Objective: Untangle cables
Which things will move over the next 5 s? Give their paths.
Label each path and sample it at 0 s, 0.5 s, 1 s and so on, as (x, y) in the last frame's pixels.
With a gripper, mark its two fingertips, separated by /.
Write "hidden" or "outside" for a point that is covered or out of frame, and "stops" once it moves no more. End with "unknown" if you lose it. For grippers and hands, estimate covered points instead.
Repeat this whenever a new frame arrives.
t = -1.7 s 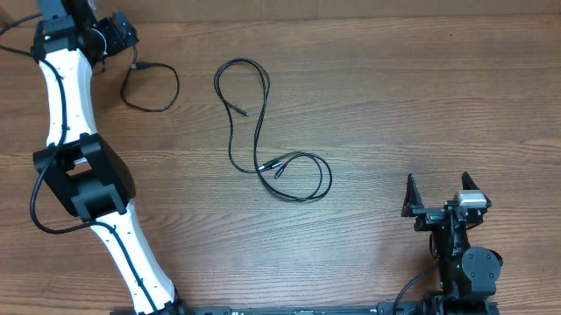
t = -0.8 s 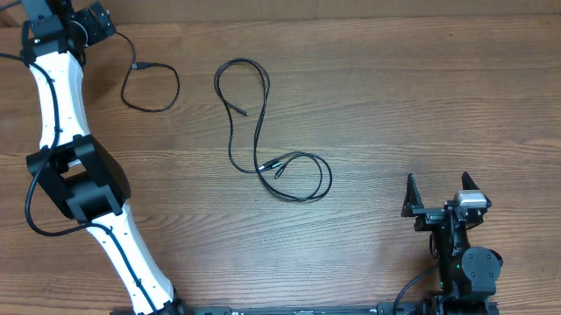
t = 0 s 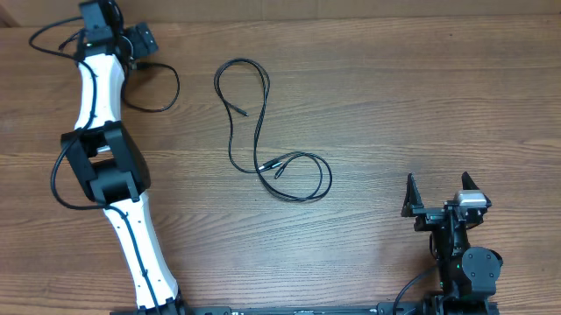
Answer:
black USB cable: (131, 68) (131, 69) (131, 71) (117, 74) (95, 78) (89, 79) stops
robot's left gripper: (116, 53)/(149, 38) (120, 65)/(142, 55) (125, 69)/(135, 65) (118, 78)/(118, 78) (90, 90)/(100, 69) (83, 83)/(107, 54) (165, 22)/(193, 3) (267, 118)/(309, 115) (222, 120)/(268, 112) (202, 133)/(251, 127) (248, 178)/(281, 173)

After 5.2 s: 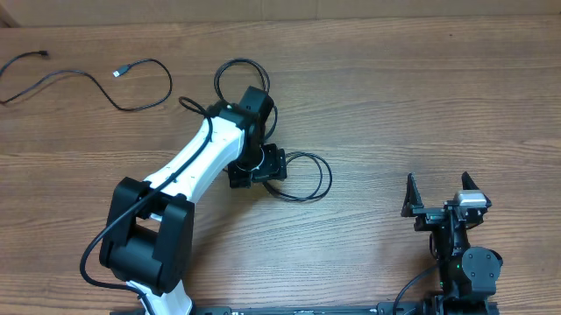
robot's left gripper: (252, 186)/(283, 179) (255, 187)/(270, 183) (256, 184)/(265, 181) (257, 186)/(257, 186) (260, 146)/(261, 146) (251, 99)/(256, 97) (221, 142)/(268, 135) (222, 158)/(264, 156) (203, 162)/(244, 154) (225, 187)/(256, 181) (226, 192)/(252, 186)

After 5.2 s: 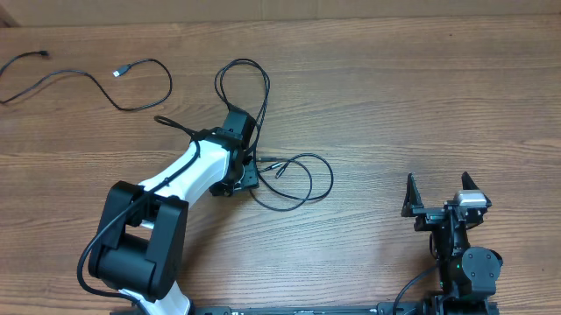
black USB cable: (258, 140) (256, 141) (252, 116) (248, 71) (232, 51) (211, 69) (188, 80) (160, 81) (120, 104) (86, 124) (64, 140)
robot's left gripper: (227, 189)/(249, 185) (239, 179)/(239, 179) (252, 125)/(252, 125) (234, 11)/(235, 11) outside (173, 26)/(173, 26) (182, 33)/(183, 33) (120, 54)/(121, 54) (68, 92)/(68, 91) (4, 120)/(5, 120) outside

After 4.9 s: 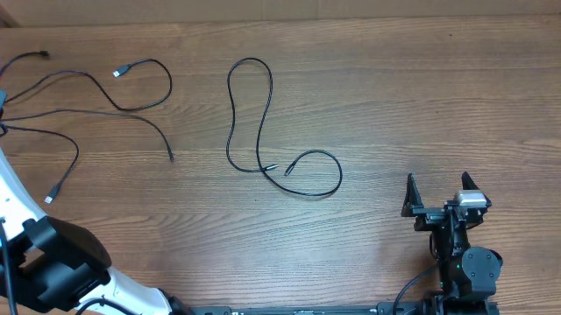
black USB cable: (61, 136) (66, 144) (65, 146) (64, 148) (63, 149) (63, 149) (63, 149) (63, 149) (63, 149) (64, 147) (73, 147)
robot's left gripper: outside outside (9, 157)/(27, 127) (37, 145)/(60, 108) outside/(17, 79) (41, 182)/(70, 144) (55, 170)/(80, 137) (46, 159)/(70, 128) (59, 155)/(72, 139) (75, 138)/(75, 138) (88, 104)/(88, 104)

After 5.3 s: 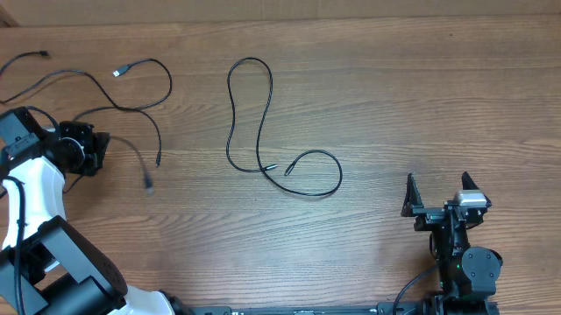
black USB cable: (81, 147) (81, 150) (81, 150) (81, 150) (81, 150) (81, 150) (79, 149) (60, 142) (53, 152) (54, 161) (56, 163)
robot's left gripper: (107, 137)/(107, 135) (76, 176)/(90, 141) (69, 118)/(82, 88) (42, 149)/(67, 119) (30, 203)/(55, 174) (49, 211)/(64, 195) (44, 192)/(44, 192) outside outside outside (10, 145)/(30, 123)

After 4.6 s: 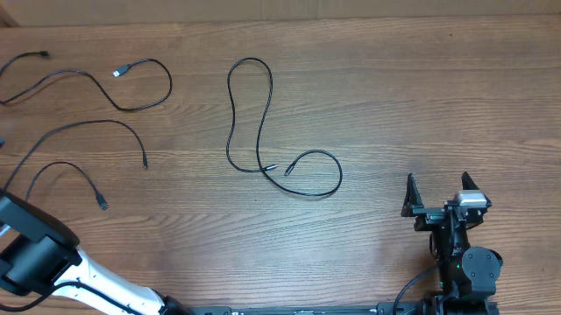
robot's left gripper: outside (18, 137)/(44, 109) (28, 114)/(62, 84) (103, 168)/(128, 146) (78, 166)/(108, 139) (78, 202)/(107, 164) (79, 218)/(104, 182) (81, 212)/(103, 177) (92, 203)/(107, 182) (110, 183)/(110, 183) (131, 146)/(131, 146)

